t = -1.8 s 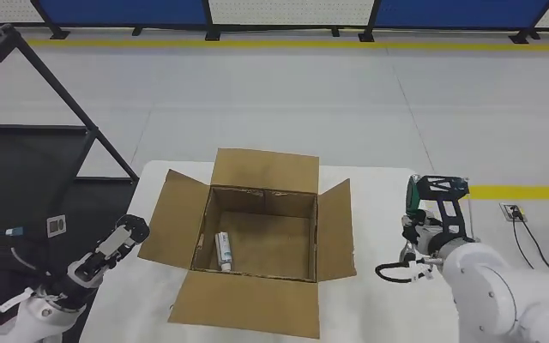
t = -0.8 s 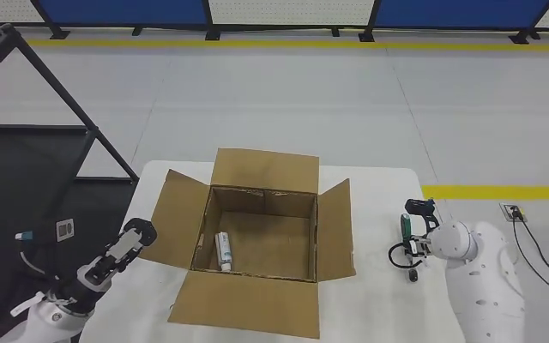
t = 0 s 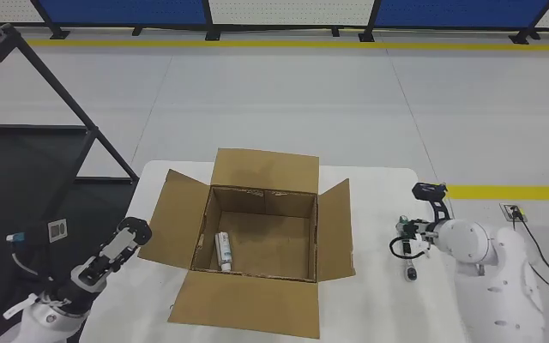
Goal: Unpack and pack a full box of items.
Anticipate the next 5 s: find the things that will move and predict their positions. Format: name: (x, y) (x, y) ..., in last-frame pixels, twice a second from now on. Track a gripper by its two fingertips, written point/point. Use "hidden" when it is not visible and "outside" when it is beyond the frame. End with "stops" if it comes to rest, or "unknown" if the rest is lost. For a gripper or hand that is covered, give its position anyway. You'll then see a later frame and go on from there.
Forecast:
robot's left gripper: (143, 222)/(128, 233) (117, 225)/(93, 236) (89, 228)/(52, 241) (85, 228)/(46, 240) (66, 218)/(22, 215) (62, 208)/(16, 200) (76, 209)/(42, 201) (82, 207)/(49, 198) (94, 206)/(71, 196) (108, 218)/(95, 212) (106, 217)/(92, 212)
robot's right gripper: (394, 226)/(417, 229) (351, 204)/(391, 197) (265, 230)/(299, 202) (231, 248)/(262, 214) (224, 261)/(259, 223) (227, 269)/(263, 233) (220, 281)/(253, 241) (221, 286)/(251, 243) (219, 282)/(250, 240) (208, 259)/(234, 216) (206, 251)/(234, 208)

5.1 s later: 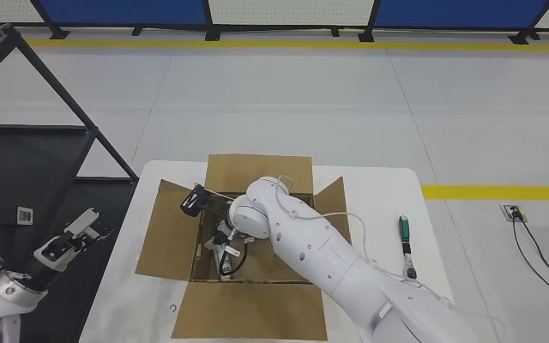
white bottle: (221, 259) (221, 259) (221, 259) (221, 259) (221, 260) (223, 258) (226, 252) (229, 248) (231, 246) (230, 244) (230, 241)
robot's right gripper: (206, 251)/(234, 208) (207, 249)/(237, 209) (202, 260)/(241, 230) (206, 265)/(245, 235) (215, 273)/(252, 240) (220, 257)/(260, 229) (224, 261)/(263, 232) (226, 257)/(264, 227) (227, 261)/(260, 226) (227, 264)/(252, 235) (233, 249)/(239, 241)

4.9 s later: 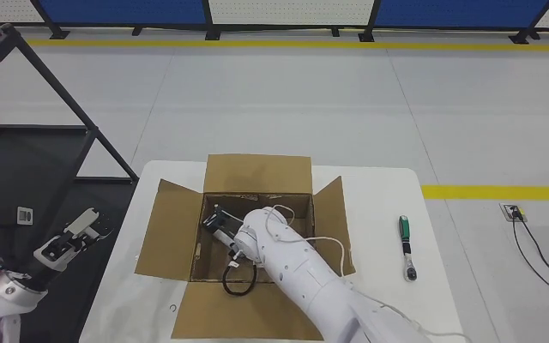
white bottle: (230, 243) (230, 236) (228, 233) (231, 228) (241, 226) (324, 208) (401, 214) (417, 229) (396, 240) (379, 249) (378, 251)
robot's right gripper: (233, 251)/(240, 244) (232, 242)/(239, 235) (228, 243)/(235, 235) (236, 243)/(245, 234) (227, 241)/(238, 232) (310, 221)/(325, 219) (405, 212)/(418, 214) (401, 243)/(411, 245) (382, 250)/(393, 251) (375, 259)/(385, 260) (368, 262)/(395, 265)

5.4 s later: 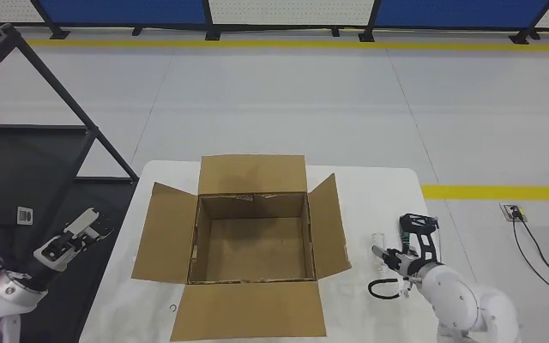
robot's left gripper: (106, 217)/(92, 212) (106, 217)/(92, 212) (118, 223)/(109, 216) (103, 223)/(86, 213) (107, 221)/(93, 211) (107, 222)/(93, 212) (115, 222)/(102, 212) (120, 222)/(108, 212) stops
robot's right gripper: (370, 249)/(405, 253) (380, 244)/(381, 244) (366, 237)/(366, 238) (331, 254)/(331, 253) (323, 260)/(324, 260) (322, 257)/(323, 257) (370, 241)/(379, 242) (368, 242)/(417, 249) (363, 246)/(409, 247) (368, 250)/(399, 251) (372, 251)/(388, 251)

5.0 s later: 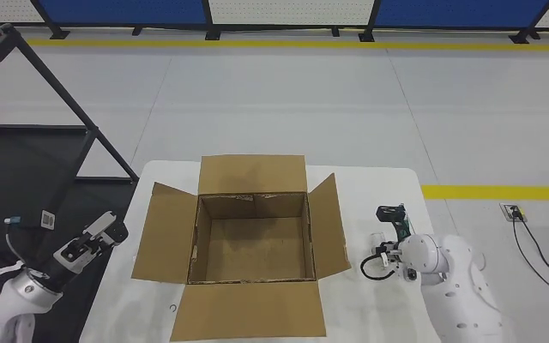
white bottle: (379, 251) (388, 234) (386, 213) (368, 203) (354, 201) (307, 180) (260, 208) (255, 222) (254, 236) (253, 241) (252, 240)
robot's left gripper: (121, 225)/(110, 214) (118, 224)/(106, 214) (109, 223)/(92, 213) (108, 224)/(90, 216) (127, 228)/(120, 221) (102, 228)/(88, 219) (96, 233)/(80, 224) stops
robot's right gripper: (372, 251)/(388, 251) (380, 237)/(391, 237) (378, 207)/(391, 206) (360, 198)/(373, 196) (351, 195)/(364, 192) (290, 180)/(303, 171) (247, 215)/(257, 206) (248, 223)/(257, 215) (247, 240)/(255, 232) (246, 245)/(254, 237) (234, 247)/(263, 217)

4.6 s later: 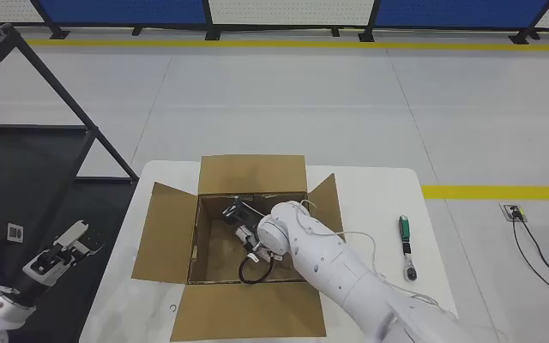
green-handled ratchet wrench: (407, 249) (407, 249) (407, 249) (407, 249) (407, 249) (407, 249) (407, 249) (407, 249) (399, 234) (384, 209) (369, 184)
robot's right gripper: (245, 246)/(254, 237) (229, 241)/(260, 210) (242, 236)/(287, 195) (322, 195)/(384, 182) (399, 197)/(452, 213) (397, 200)/(449, 216) (396, 237)/(448, 245) (395, 244)/(428, 249) (398, 244)/(415, 247) (408, 234)/(410, 234) (391, 178)/(392, 178)

